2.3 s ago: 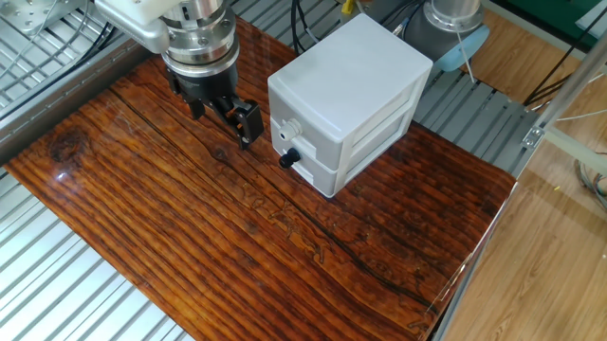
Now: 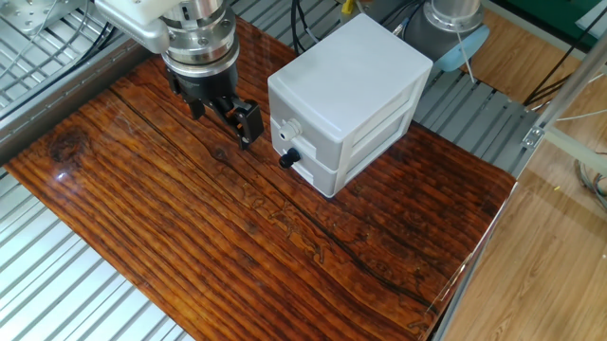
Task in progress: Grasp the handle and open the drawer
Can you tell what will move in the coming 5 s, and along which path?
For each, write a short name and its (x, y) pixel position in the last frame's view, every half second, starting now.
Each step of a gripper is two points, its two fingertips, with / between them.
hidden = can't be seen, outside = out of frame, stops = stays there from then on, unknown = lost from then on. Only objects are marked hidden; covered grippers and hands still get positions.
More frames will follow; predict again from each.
gripper: (244, 141)/(202, 114) (244, 141)/(202, 114) (244, 141)/(202, 114) (220, 138)/(219, 137) (206, 151)/(205, 150) (235, 150)/(235, 149) (242, 145)/(241, 144) (254, 136)/(248, 132) (268, 136)/(254, 127) stops

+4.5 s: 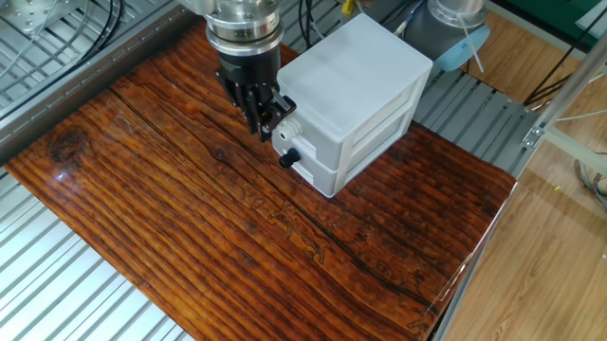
gripper: (269, 136)/(254, 126) (267, 135)/(254, 126) (270, 134)/(256, 124) (281, 136)/(264, 125) (286, 134)/(268, 123) (290, 136)/(272, 125) (294, 139)/(276, 129) (295, 140)/(278, 130) (295, 140)/(282, 132) stops

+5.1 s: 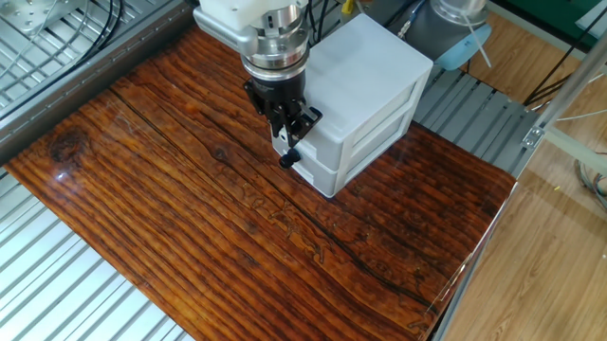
translucent drawer with white knob: (346, 94) (345, 95) (343, 97) (340, 99) (336, 105) (331, 110) (324, 116) (318, 123) (311, 128) (306, 133) (301, 137)
white plastic drawer cabinet: (347, 103) (347, 103) (347, 103) (347, 104) (346, 106) (345, 107) (341, 111) (338, 115) stops
gripper: (292, 140)/(284, 135) (291, 141)/(282, 136) (289, 143)/(281, 138) (287, 146)/(278, 141) (283, 152)/(274, 146) (276, 158)/(268, 152) (269, 163)/(260, 158) (262, 171)/(254, 166) (257, 175)/(249, 170) (250, 180)/(242, 175) (244, 185)/(235, 180)

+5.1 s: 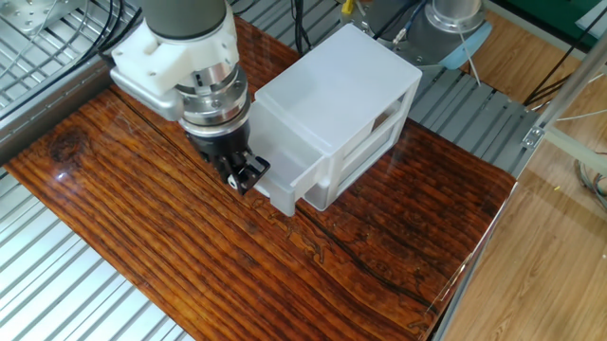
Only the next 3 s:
translucent drawer with white knob: (300, 137) (294, 141) (290, 145) stops
gripper: (242, 186)/(233, 181) (235, 190)/(226, 184) (231, 195)/(222, 189) (234, 199)/(216, 187) (234, 200)/(214, 187) (231, 186)/(214, 175) (224, 165)/(221, 163)

